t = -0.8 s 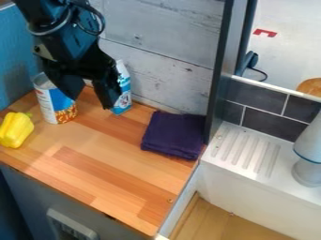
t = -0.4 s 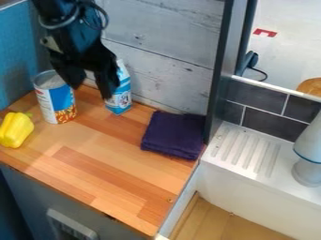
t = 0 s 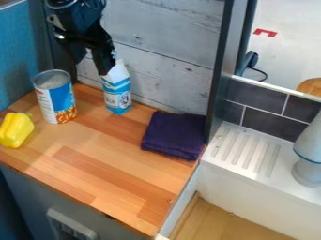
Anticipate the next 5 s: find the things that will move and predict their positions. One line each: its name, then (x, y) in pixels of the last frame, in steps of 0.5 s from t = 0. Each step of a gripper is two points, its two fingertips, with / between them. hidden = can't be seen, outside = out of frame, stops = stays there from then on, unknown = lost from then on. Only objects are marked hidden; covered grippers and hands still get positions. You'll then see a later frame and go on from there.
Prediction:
blue and white milk carton: (117, 89) (117, 89) (117, 89) (117, 88) (117, 87) (115, 87) (108, 91) (102, 94) (120, 122) (144, 156) (159, 176)
black robot gripper: (77, 64)/(103, 76) (83, 65)/(107, 75) (90, 65)/(111, 75) (94, 68)/(114, 77) (98, 73)/(117, 81) (99, 77)/(117, 86) (88, 80)/(107, 91) (78, 83)/(98, 96) (97, 112)/(114, 125) (124, 146)/(138, 160) (140, 167)/(151, 181)

